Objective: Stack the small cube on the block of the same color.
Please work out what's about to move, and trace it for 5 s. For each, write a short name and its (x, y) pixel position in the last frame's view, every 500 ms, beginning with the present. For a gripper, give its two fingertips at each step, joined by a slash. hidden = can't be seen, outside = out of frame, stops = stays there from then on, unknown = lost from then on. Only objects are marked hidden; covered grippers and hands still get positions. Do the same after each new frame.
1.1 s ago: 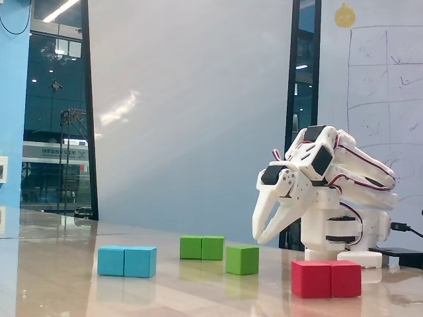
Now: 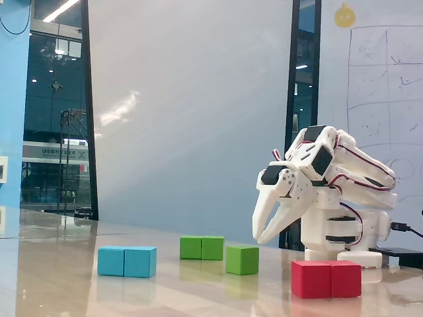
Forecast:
small green cube: (242, 260) (242, 260) (242, 260) (242, 260) (242, 260) (242, 260) (242, 260) (241, 260) (241, 260) (223, 246) (189, 199)
gripper: (260, 241)/(260, 241) (260, 241)/(260, 241) (258, 215)/(258, 215) (255, 219)/(255, 219) (256, 234)/(234, 232) (261, 247)/(235, 248) (254, 257)/(227, 258) (253, 262)/(226, 264) (253, 262)/(235, 263) (234, 249)/(215, 247) (197, 204)/(178, 199)

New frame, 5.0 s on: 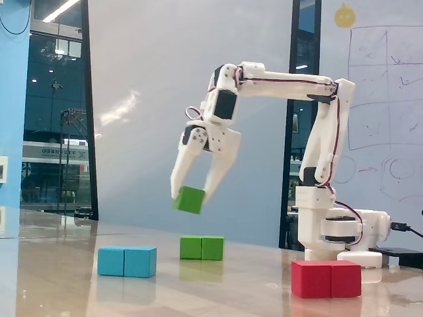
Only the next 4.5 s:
small green cube: (189, 199) (190, 210) (198, 223) (200, 225) stops
gripper: (197, 204)/(178, 199) (198, 212)/(180, 209) (205, 225)/(187, 224) (215, 226)/(186, 228) (212, 224)/(175, 227) (216, 222)/(181, 222) (235, 231)/(198, 217) (253, 238)/(222, 215) (258, 239)/(256, 238) (259, 240)/(259, 240)

